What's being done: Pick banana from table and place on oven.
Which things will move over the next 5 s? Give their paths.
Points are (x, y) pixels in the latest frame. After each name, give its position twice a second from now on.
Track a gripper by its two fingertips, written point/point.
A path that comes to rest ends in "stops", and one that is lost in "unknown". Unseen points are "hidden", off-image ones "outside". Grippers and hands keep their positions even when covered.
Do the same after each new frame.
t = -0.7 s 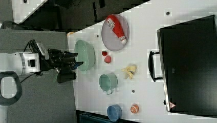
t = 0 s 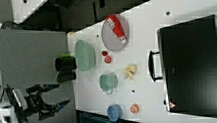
peeled yellow toy banana: (130, 71) (130, 71) (130, 71) (129, 71) (128, 71) (122, 70) (105, 69) (92, 65) (99, 66) (133, 70) (166, 73)
black two-finger robot gripper: (60, 85)/(70, 101) (87, 79)/(96, 92) (115, 73)/(123, 84) (123, 71)/(129, 79) (125, 72)/(129, 76) (120, 72)/(123, 74) (103, 71)/(107, 73) (90, 68)/(94, 70) (95, 68)/(100, 71) (127, 70)/(132, 74) (159, 73)/(164, 77)

